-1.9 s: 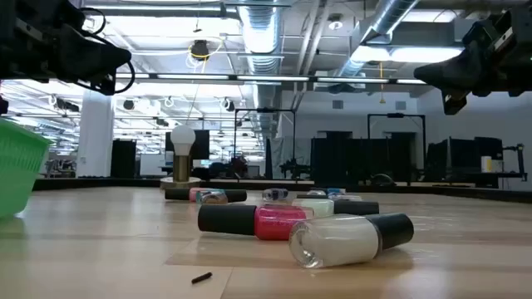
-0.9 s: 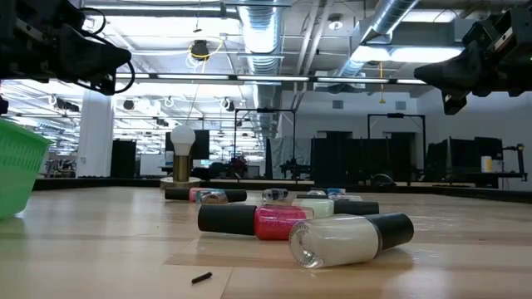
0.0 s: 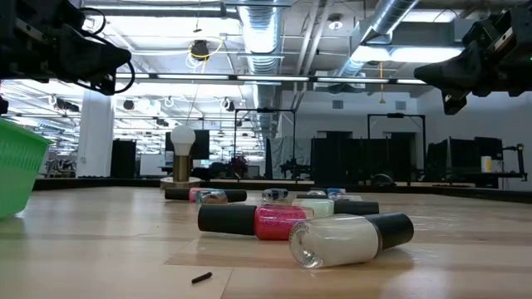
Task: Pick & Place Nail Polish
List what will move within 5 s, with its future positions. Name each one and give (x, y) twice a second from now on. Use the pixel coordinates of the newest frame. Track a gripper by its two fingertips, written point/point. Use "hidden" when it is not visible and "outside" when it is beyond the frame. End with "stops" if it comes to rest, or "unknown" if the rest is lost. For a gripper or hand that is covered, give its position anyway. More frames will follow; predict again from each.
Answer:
robot's left gripper: (128, 54)/(128, 54) (128, 54)/(128, 54) (128, 54)/(128, 54) (128, 46)/(128, 46) outside outside outside (189, 44)/(188, 38) (169, 114)/(159, 100) (191, 130)/(183, 120) (185, 183)/(177, 187)

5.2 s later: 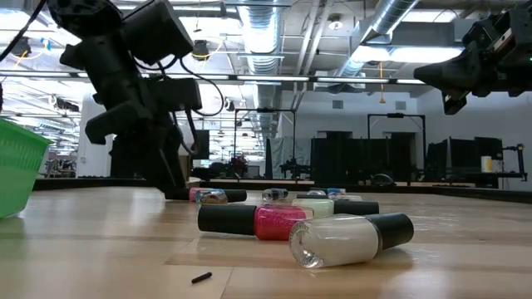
coral pink nail polish bottle: (189, 194) (193, 194) (201, 194) (201, 194) (201, 194) (200, 194) (199, 194) (200, 178) (200, 154) hidden hidden
robot's left gripper: (183, 189)/(174, 194) (178, 201)/(172, 204) (177, 201)/(177, 202) (190, 161)/(191, 160) (203, 158)/(210, 154) (194, 188)/(203, 188) (191, 202)/(196, 204) (192, 201)/(193, 201) (184, 110)/(184, 106) outside outside

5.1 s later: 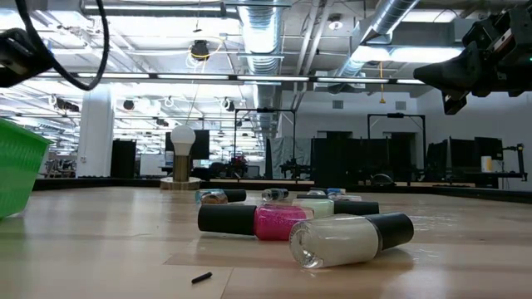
teal nail polish bottle: (220, 196) (220, 196) (220, 196) (220, 196) (220, 196) (220, 196) (220, 196) (221, 196) (219, 196) (203, 161) (177, 91)
robot's left gripper: outside outside outside outside (190, 73)/(190, 51) (248, 123)/(257, 117) (240, 171)/(252, 175) (229, 200)/(241, 207) (226, 207)/(230, 209) (214, 195)/(216, 196) (185, 63)/(185, 58)

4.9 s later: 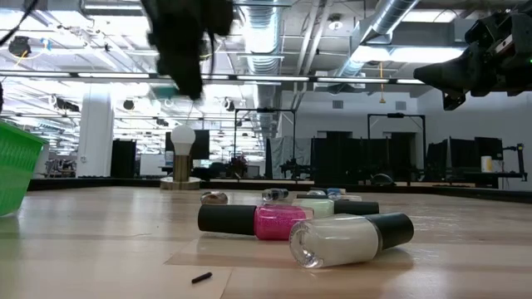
robot's left gripper: (197, 98)/(198, 95) outside outside outside outside outside (146, 2)/outside (245, 86)/(218, 78) (248, 155)/(209, 154) (241, 192)/(199, 192) (217, 215)/(184, 215)

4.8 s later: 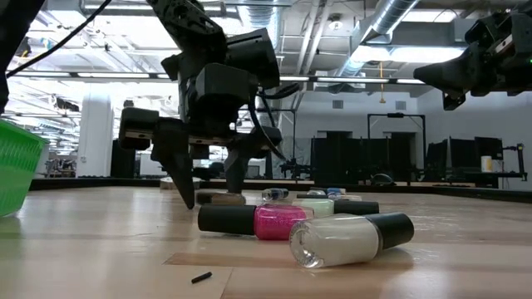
bronze nail polish bottle: (221, 200) (223, 201) (227, 198) (149, 124) (72, 51) hidden hidden hidden hidden hidden hidden
robot's left gripper: (228, 210)/(186, 211) (222, 211)/(205, 211) (223, 200)/(214, 200) (213, 40)/(207, 33) outside outside outside outside outside outside outside

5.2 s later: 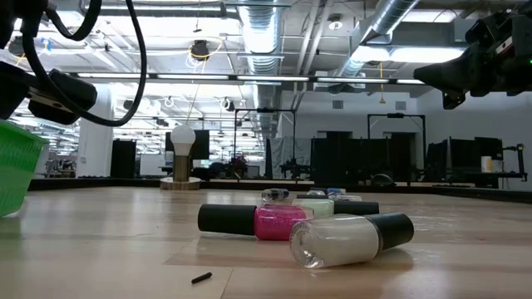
robot's left gripper: outside (19, 37)/outside (232, 14)/outside (256, 78)/(252, 57) (260, 113)/(249, 92) (268, 178)/(257, 171) (240, 228)/(224, 237) (229, 238)/(225, 240) (238, 128)/(235, 123) outside outside

